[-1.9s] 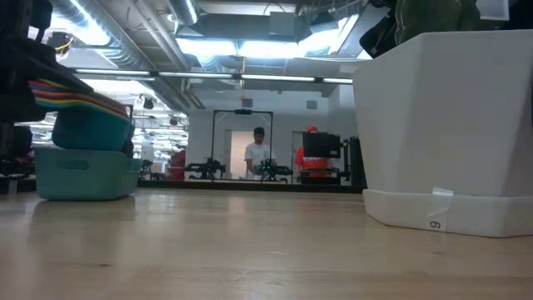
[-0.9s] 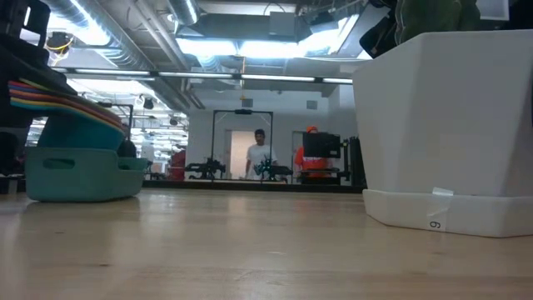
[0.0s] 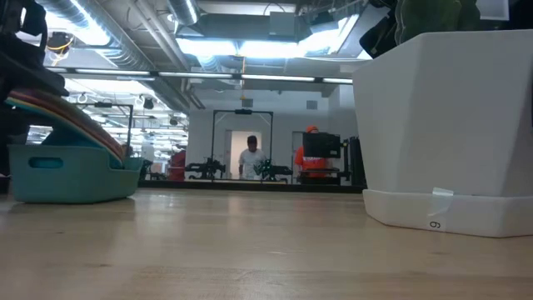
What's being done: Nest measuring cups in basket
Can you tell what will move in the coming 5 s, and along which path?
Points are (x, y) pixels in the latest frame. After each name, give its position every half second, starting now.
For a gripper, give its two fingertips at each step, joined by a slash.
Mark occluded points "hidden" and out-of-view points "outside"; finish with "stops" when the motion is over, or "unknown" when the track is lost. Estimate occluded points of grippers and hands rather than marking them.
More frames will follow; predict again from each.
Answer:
stack of colorful measuring cups: (67, 137) (67, 138) (66, 139) (65, 140) (63, 141) (60, 145) (57, 149) stops
lime green measuring cup: (78, 127) (105, 142) (107, 146) (109, 149) (110, 152) (108, 150) (106, 148) stops
robot's left gripper: (57, 118)/(63, 91) (56, 116)/(63, 89) (54, 126)/(63, 87) (44, 123)/(69, 72) (23, 108)/(59, 60) outside/(0, 46) outside (114, 61)/(120, 17) (177, 26)/outside (173, 81)/(188, 64) (180, 85)/(194, 71)
robot's right gripper: (390, 44)/(381, 52) (390, 44)/(381, 52) (390, 44)/(381, 52) (390, 44)/(381, 52) (390, 44)/(381, 52) (390, 44)/(381, 52) (390, 44)/(381, 52) (390, 44)/(381, 52) (390, 44)/(381, 52) (390, 44)/(380, 52) (383, 19)/(374, 26)

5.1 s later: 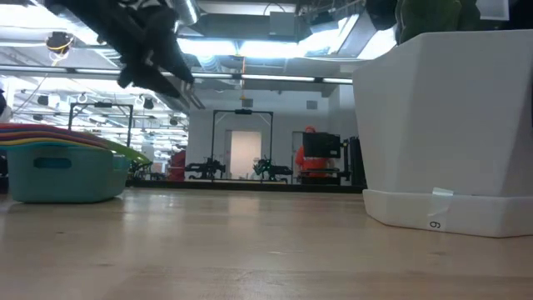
robot's left gripper: (182, 93)/(194, 80) (168, 150)/(176, 150) (157, 162)/(159, 165) (154, 158)/(155, 165) (145, 163)/(145, 169) (146, 166)/(143, 168) (144, 166)/(137, 168) (156, 158)/(153, 162) (165, 154)/(164, 159) (179, 158)/(179, 159) (170, 175)/(168, 177)
robot's right gripper: (382, 8)/(373, 15) (383, 7)/(374, 13) (374, 21)/(366, 28) stops

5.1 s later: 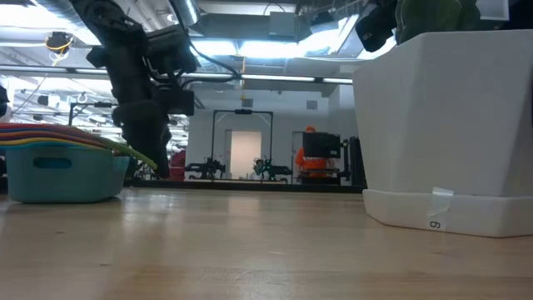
lime green measuring cup: (105, 147) (103, 146) (92, 144) (90, 143) (97, 139) (96, 140) (86, 143) (73, 141) stops
robot's left gripper: (168, 177)/(165, 177) (166, 178)/(160, 171) (158, 178)/(146, 169) (163, 172)/(151, 162) (214, 128)/(209, 124) (200, 161)/(190, 163) (159, 179)/(135, 175) (152, 177)/(124, 172) (147, 150)/(117, 139) (175, 135)/(148, 131) (172, 135)/(140, 130)

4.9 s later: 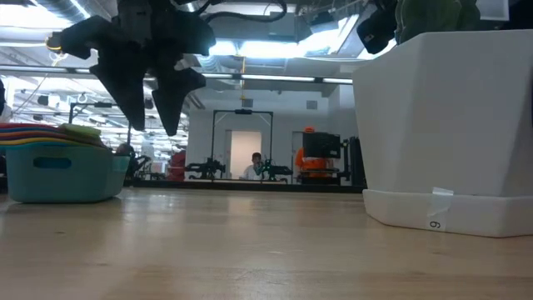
lime green measuring cup: (72, 137) (72, 137) (64, 135) (55, 134) (50, 134) stops
robot's left gripper: (173, 135)/(143, 131) (172, 146)/(140, 143) (139, 158)/(98, 152) (115, 155)/(66, 148) (188, 58)/(167, 43) outside outside (142, 36)/(135, 30) (141, 53)/(135, 47) (147, 60)/(145, 57) (148, 65)/(146, 62)
robot's right gripper: (377, 24)/(369, 31) (377, 23)/(369, 31) (379, 24)/(370, 31) (379, 24)/(370, 31) (378, 25)/(370, 32) (377, 24)/(369, 32) (362, 16)/(355, 22) stops

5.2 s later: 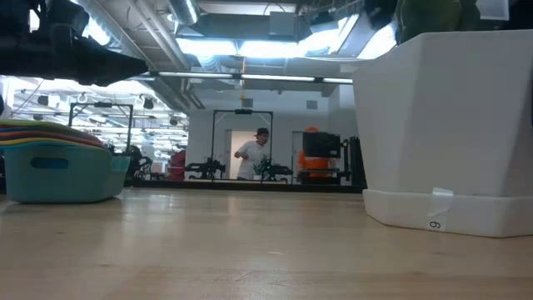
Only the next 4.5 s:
robot's right gripper: (366, 1)/(365, 1) (446, 5)/(445, 5) (426, 36)/(425, 37) (420, 62)/(419, 63) (419, 67)/(418, 68) (419, 70)/(418, 70) (424, 76)/(423, 77) stops

